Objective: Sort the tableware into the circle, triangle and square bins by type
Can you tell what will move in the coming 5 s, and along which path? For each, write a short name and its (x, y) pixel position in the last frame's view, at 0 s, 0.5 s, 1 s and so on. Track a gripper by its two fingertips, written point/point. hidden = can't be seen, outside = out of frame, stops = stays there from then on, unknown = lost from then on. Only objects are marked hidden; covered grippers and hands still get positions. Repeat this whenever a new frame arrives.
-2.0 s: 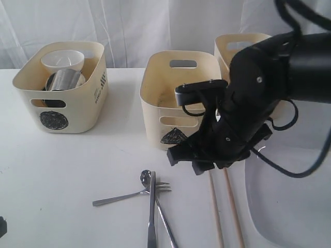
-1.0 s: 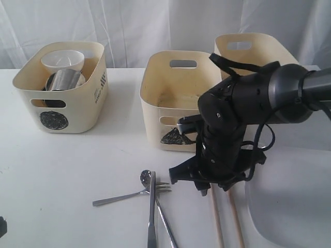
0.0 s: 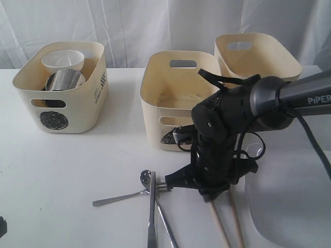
wooden chopstick: (214, 208) (206, 140) (155, 174) (85, 227) (56, 242) stops
wooden chopstick: (233, 205) (233, 205) (233, 205) (233, 205) (233, 205) (233, 205) (233, 205) (232, 206) (230, 207) (223, 208) (215, 207)
metal knife: (152, 215) (152, 215) (152, 215) (144, 220) (133, 228) stops
cream bin with triangle mark: (180, 100) (172, 98) (169, 98) stops
robot's right gripper: (205, 197)/(208, 196) (190, 142)/(194, 142) (178, 70)/(179, 70) (186, 100)/(186, 100) (163, 151)/(173, 145) (205, 170)/(217, 166) (219, 179)/(235, 174) (214, 178)/(235, 174) (217, 190)/(236, 186) (204, 196)/(213, 194) (203, 190)/(207, 189)

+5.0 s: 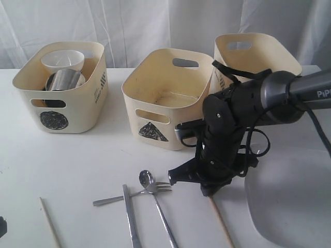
wooden chopstick: (215, 208) (206, 165) (176, 77) (167, 56) (169, 88) (169, 104) (169, 111) hidden hidden (169, 111) (169, 111)
robot's right gripper: (204, 192)/(207, 191) (191, 138)/(194, 138) (164, 31)/(167, 31) (164, 17)/(168, 17) (161, 49)/(170, 48) (173, 13)/(189, 12) (163, 117)/(178, 113) (141, 191)/(162, 179) (149, 216)/(169, 202) (123, 228)/(145, 214) (112, 224)/(134, 212)

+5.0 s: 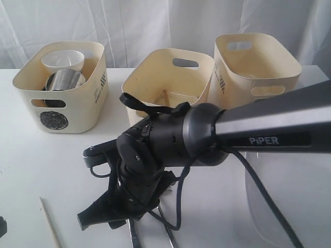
metal knife: (133, 228) (132, 228) (125, 215) (117, 149) (138, 72) (167, 33) (167, 63) (172, 110) hidden hidden hidden
robot's right gripper: (111, 223)/(133, 212) (115, 228)/(135, 217) (119, 219)/(125, 216) (82, 120)/(90, 118) (129, 52)/(135, 52) (165, 9)/(171, 10) (161, 44)/(165, 44) (159, 48)/(169, 47) (145, 126)/(148, 114) (130, 180)/(130, 167) (118, 208)/(118, 188)

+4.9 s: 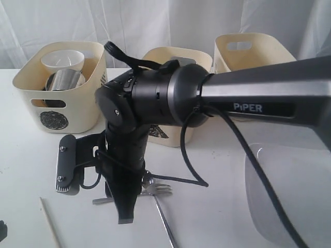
wooden chopstick: (56, 242) (56, 242) (56, 242) (56, 242) (56, 242) (56, 242) (53, 242) (40, 246) (35, 247) stops
metal fork: (132, 195) (132, 195) (132, 195) (132, 196) (131, 200) (111, 183) (83, 231) (79, 231) stops
robot's right gripper: (119, 201)/(118, 181) (120, 216)/(119, 196) (121, 202)/(121, 184) (121, 210)/(121, 193) (117, 206)/(118, 202) (99, 169)/(99, 168) (92, 130)/(92, 130) (92, 159)/(113, 152) (71, 201)/(93, 194) (62, 211)/(93, 200) (62, 229)/(92, 216)

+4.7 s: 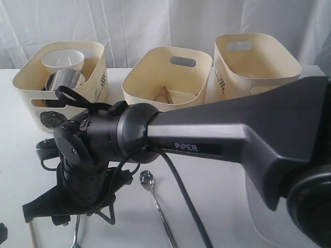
metal fork: (77, 231) (77, 231) (76, 224) (67, 164) (130, 49) (162, 43) (165, 83) (167, 107) hidden hidden hidden
robot's right gripper: (62, 220)/(92, 208) (60, 231)/(89, 218) (73, 227)/(79, 223) (55, 161)/(59, 160) (123, 43)/(127, 43) (157, 38)/(160, 38) (152, 56)/(163, 54) (160, 101)/(175, 96) (154, 200)/(175, 187) (150, 211)/(171, 199) (146, 220)/(167, 208)

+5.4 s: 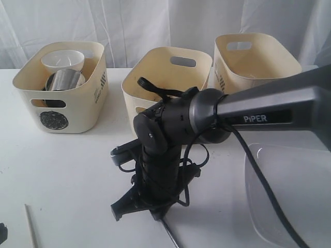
long metal spoon: (158, 213) (119, 150) (150, 88) (171, 51) (163, 86) (155, 111) stops
robot's right gripper: (154, 216)/(157, 214) (108, 142)/(112, 141) (148, 94)/(151, 93) (174, 28)/(177, 28) (163, 58)/(172, 57) (161, 59)/(171, 58) (194, 93)/(194, 93) (237, 143)/(237, 143) (242, 157)/(242, 157) (253, 177)/(253, 177) (293, 167)/(293, 167)

